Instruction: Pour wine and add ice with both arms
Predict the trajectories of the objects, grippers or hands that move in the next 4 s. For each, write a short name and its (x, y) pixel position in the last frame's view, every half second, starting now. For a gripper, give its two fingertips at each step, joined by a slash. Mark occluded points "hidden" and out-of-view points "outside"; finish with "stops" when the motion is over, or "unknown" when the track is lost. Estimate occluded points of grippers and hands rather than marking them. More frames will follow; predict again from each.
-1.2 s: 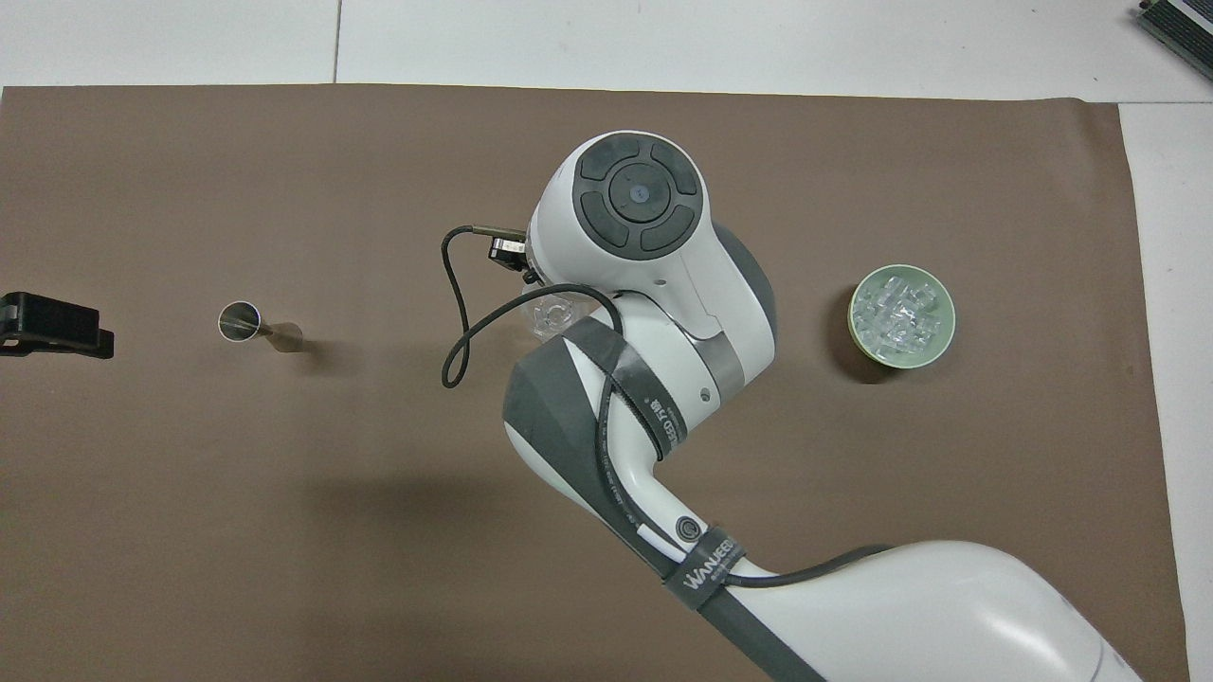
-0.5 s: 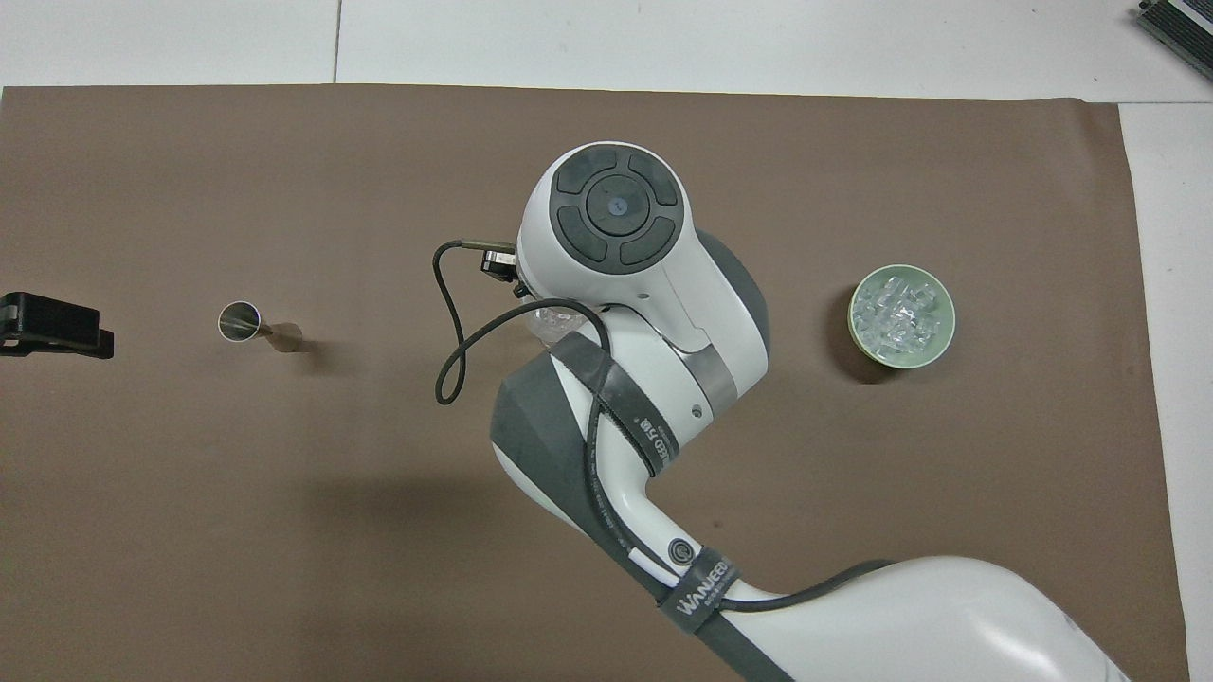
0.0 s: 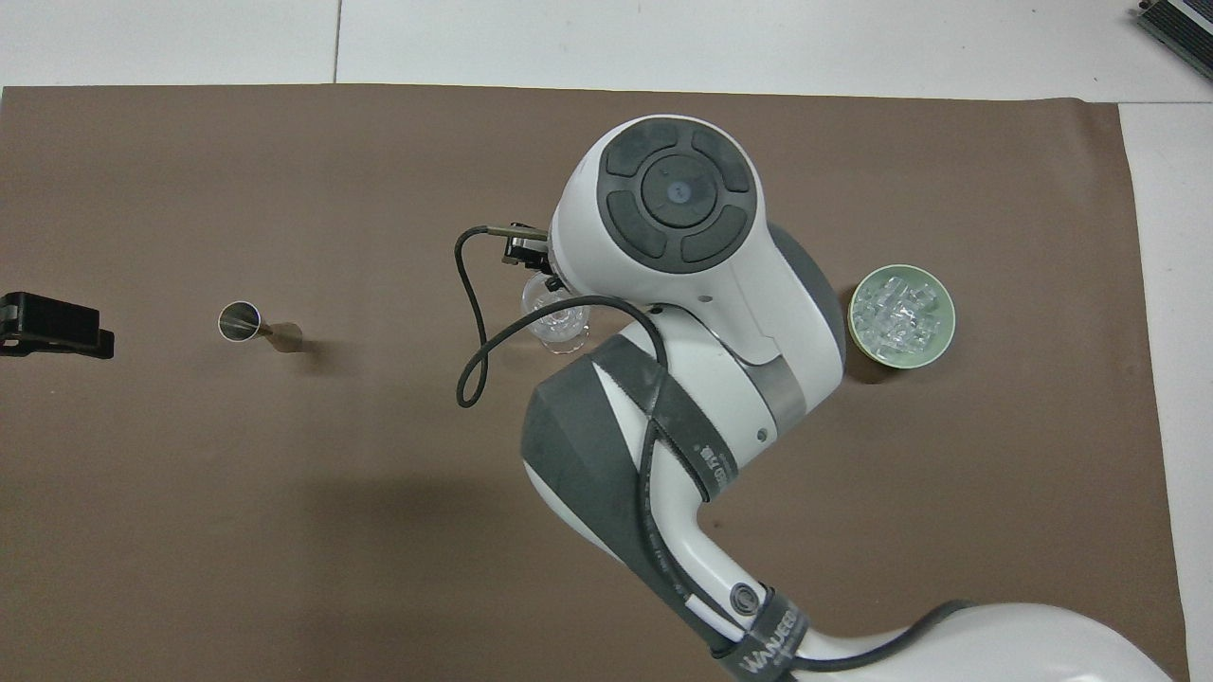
robot's right gripper: (618, 280)/(539, 263) (744, 248)/(655, 230) (874, 249)/(782, 244) (941, 260)/(849, 257) (1001, 292)/(903, 293) (1022, 299)/(926, 296) (1062, 287)/(960, 283) (1124, 286)/(1021, 279) (1133, 297)/(1027, 291)

